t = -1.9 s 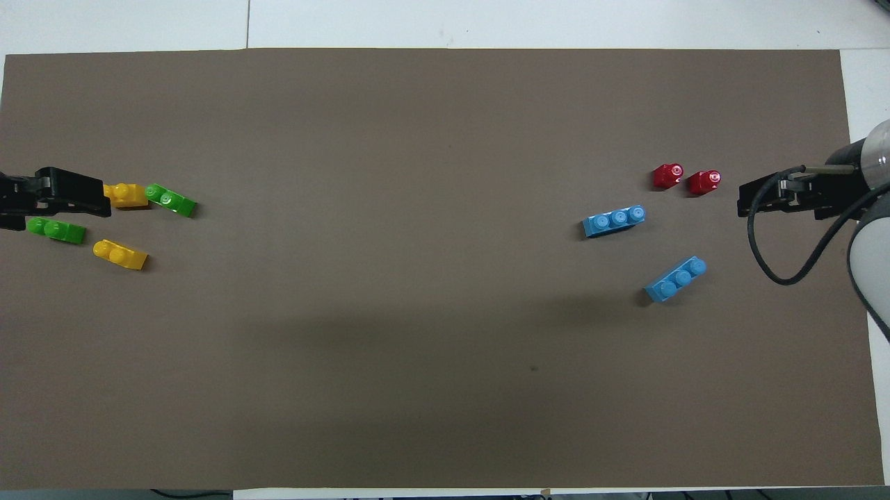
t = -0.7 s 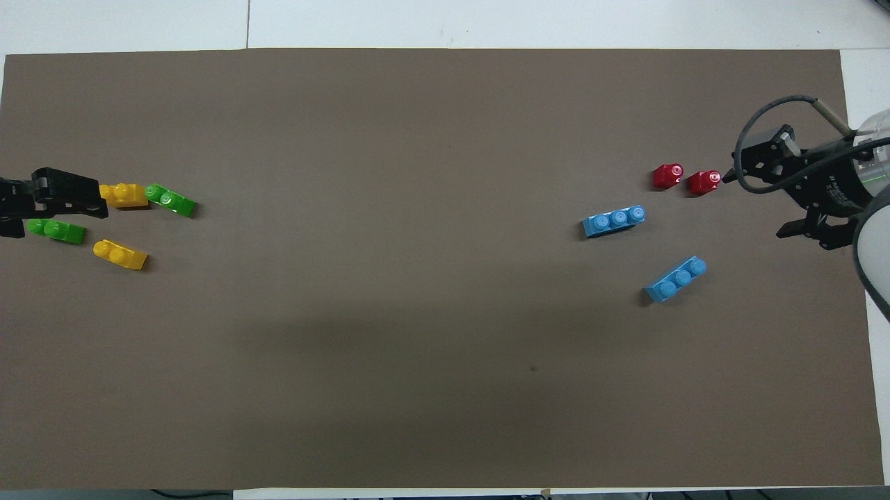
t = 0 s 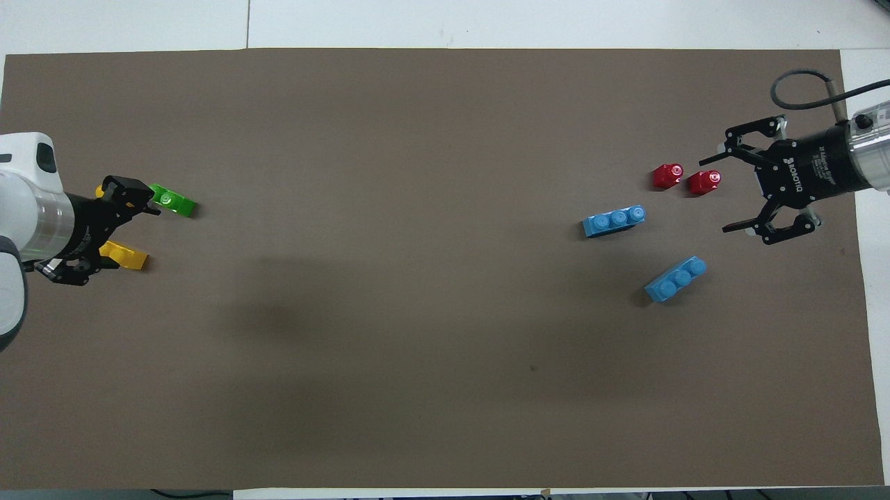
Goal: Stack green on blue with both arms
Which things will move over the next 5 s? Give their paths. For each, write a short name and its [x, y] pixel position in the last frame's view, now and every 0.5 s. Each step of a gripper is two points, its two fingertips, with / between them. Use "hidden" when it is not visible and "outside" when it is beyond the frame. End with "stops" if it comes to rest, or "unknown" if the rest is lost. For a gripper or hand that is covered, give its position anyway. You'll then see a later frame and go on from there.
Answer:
green toy brick: [171, 200] [171, 200] [171, 200] [171, 200] [171, 200] [171, 197] [159, 190] [147, 196] [182, 221] [219, 231] [227, 232]
robot's left gripper: [164, 208]/[137, 259] [163, 206]/[146, 257] [144, 181]/[131, 231] [156, 170]/[143, 218] [160, 167]/[149, 214] [162, 180]/[157, 202] [160, 177]/[155, 194] [140, 186]/[132, 206] [167, 206]/[160, 229] [211, 217]/[207, 242] [216, 218]/[212, 243]
robot's right gripper: [709, 223]/[689, 164] [698, 220]/[680, 164] [679, 215]/[663, 161] [657, 218]/[640, 166] [651, 217]/[635, 167] [644, 213]/[630, 164] [641, 220]/[627, 173] [631, 228]/[618, 182] [630, 237]/[615, 192] [632, 240]/[617, 195] [625, 231]/[619, 214]

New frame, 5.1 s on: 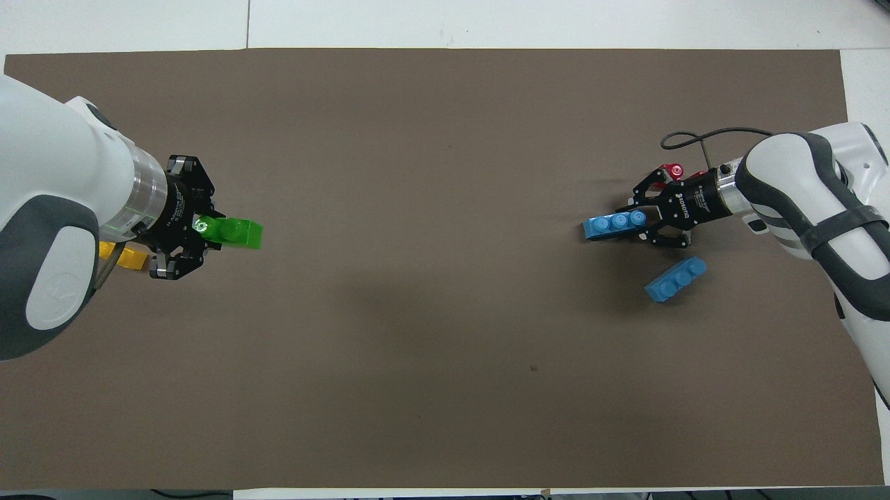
green toy brick: [227, 232] [227, 232] [227, 230] [225, 226] [225, 225] [274, 226] [367, 234] [405, 238] [397, 241] stops
blue toy brick: [615, 224] [586, 222] [499, 215] [426, 220] [416, 232] [418, 232] [415, 234] [412, 242] stops
robot's left gripper: [216, 218]/[212, 243] [215, 218]/[212, 242] [214, 217]/[211, 242] [213, 215]/[210, 239] [213, 214]/[210, 238] [260, 213]/[259, 237] [368, 225]/[367, 246] [393, 225]/[392, 244] [384, 230]/[383, 249] stops
robot's right gripper: [625, 230]/[619, 214] [598, 227]/[593, 210] [509, 221]/[506, 203] [432, 231]/[432, 213] [426, 241]/[427, 223] [429, 241]/[430, 223] [422, 247]/[423, 229] stops

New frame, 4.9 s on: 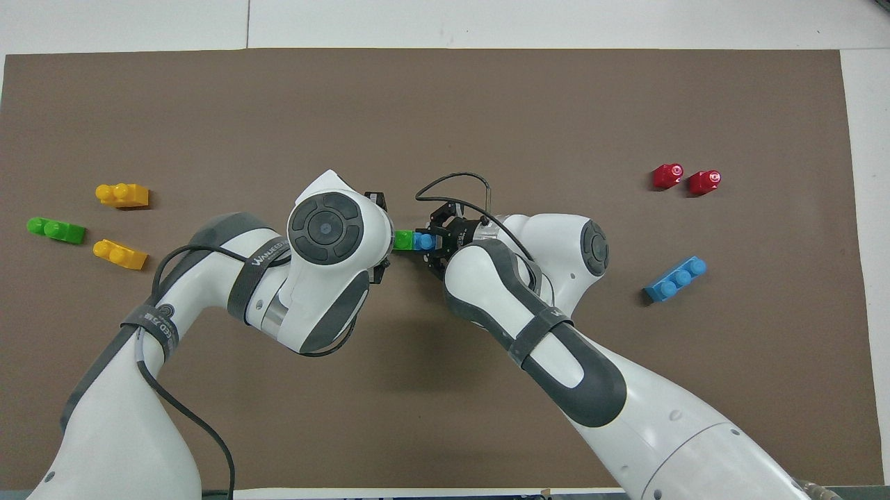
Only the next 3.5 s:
robot's left gripper: [381, 228]/[380, 247] [384, 229]/[382, 248] [369, 213]/[366, 250] [314, 190]/[304, 245] [191, 153]/[155, 205] [127, 183]/[58, 205] [89, 216]/[10, 227] [91, 218]/[11, 229]
robot's right gripper: [419, 249]/[420, 231] [418, 250]/[419, 232] [419, 252]/[419, 232] [426, 268]/[429, 221] [477, 246]/[475, 196] [614, 217]/[596, 162] [723, 183]/[680, 136] [853, 159]/[781, 149]

